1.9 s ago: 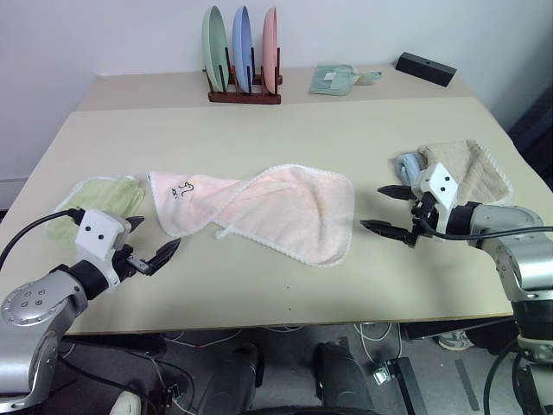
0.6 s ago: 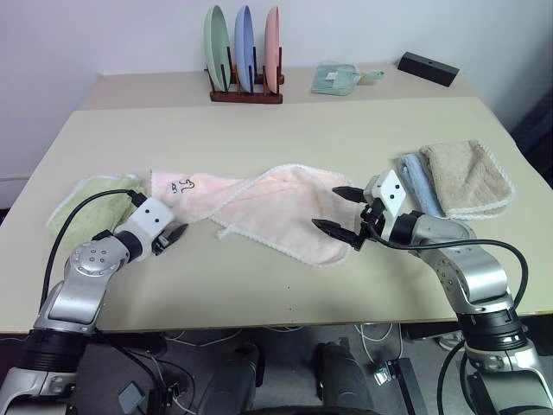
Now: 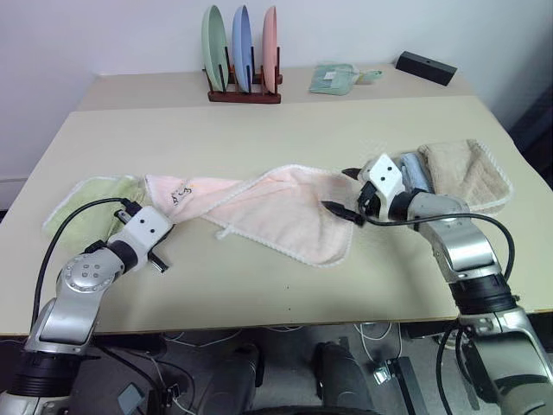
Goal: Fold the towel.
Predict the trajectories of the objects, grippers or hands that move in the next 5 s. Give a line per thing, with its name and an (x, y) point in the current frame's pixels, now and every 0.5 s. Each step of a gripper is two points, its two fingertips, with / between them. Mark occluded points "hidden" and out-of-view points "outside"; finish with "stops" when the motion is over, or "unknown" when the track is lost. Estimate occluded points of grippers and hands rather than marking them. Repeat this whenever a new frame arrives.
pink towel: (264, 209) (258, 211) (256, 212) (263, 182) (253, 146) (252, 191) (256, 223) (260, 220) (263, 218) stops
left gripper: (170, 223)/(175, 225) (168, 235)/(172, 236) (167, 238)/(172, 239) (157, 175)/(160, 177) (133, 154)/(135, 157) (131, 227)/(134, 231) (140, 260)/(144, 263) (154, 234)/(157, 236) (149, 217)/(163, 223) (132, 218)/(153, 224) (123, 215)/(151, 224)
right gripper: (341, 171)/(321, 202) (349, 170)/(326, 187) (342, 175)/(329, 182) (353, 121)/(350, 125) (363, 114)/(361, 118) (381, 180)/(378, 187) (386, 211)/(385, 218) (372, 195)/(370, 201) (368, 186)/(362, 200) (379, 187)/(364, 204) (384, 202)/(363, 218)

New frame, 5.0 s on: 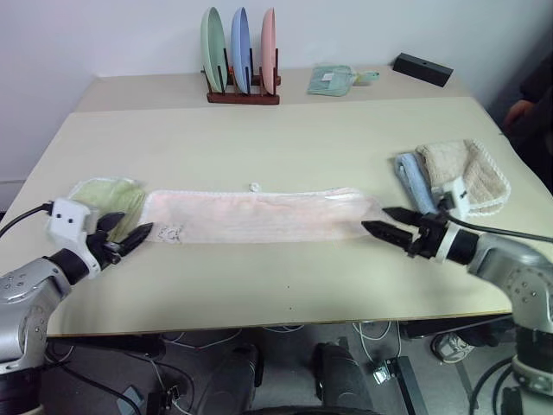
pink towel: (264, 216) (262, 216) (266, 215) (318, 208) (278, 217) (278, 217) (279, 217) (280, 217) (281, 217) (279, 216) (277, 214)
left gripper: (125, 214)/(154, 223) (207, 223)/(230, 243) (243, 230)/(264, 254) (249, 230)/(269, 253) (255, 229)/(275, 252) (252, 232)/(273, 254) (244, 233)/(266, 253) (212, 253)/(243, 262) (204, 233)/(214, 229) (203, 227)/(202, 218) (246, 217)/(247, 215)
right gripper: (382, 209)/(361, 223) (358, 219)/(351, 221) (359, 218)/(356, 213) (412, 192)/(410, 186) (311, 227)/(308, 230) (308, 207)/(295, 238) (324, 188)/(320, 196) (318, 188)/(308, 205) (295, 189)/(283, 228) (282, 198)/(270, 244) (287, 202)/(275, 246)

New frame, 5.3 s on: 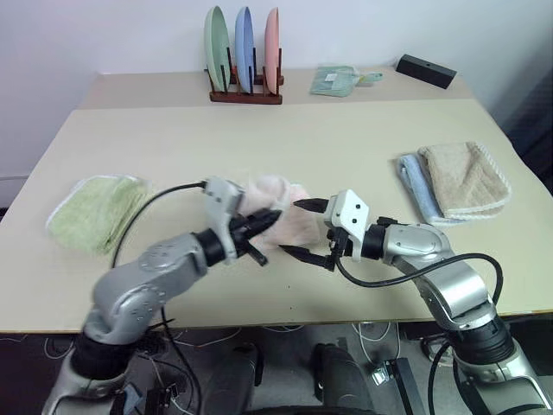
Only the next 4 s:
pink towel: (276, 212) (269, 216) (264, 218) (264, 219) (258, 206) (251, 193) (192, 170) (76, 182) (74, 207)
left gripper: (278, 210)/(282, 213) (274, 212)/(288, 219) (256, 209)/(272, 218) (249, 214)/(251, 217) (242, 205)/(243, 204) (235, 195)/(235, 192) (178, 176)/(177, 170) (69, 195)/(66, 190) (80, 192)/(107, 191)
right gripper: (293, 203)/(279, 246) (307, 201)/(294, 233) (300, 205)/(291, 222) (272, 219)/(270, 221) (277, 214)/(270, 232) (281, 210)/(270, 242) (284, 207)/(270, 250) (284, 209)/(273, 253) (308, 195)/(292, 232)

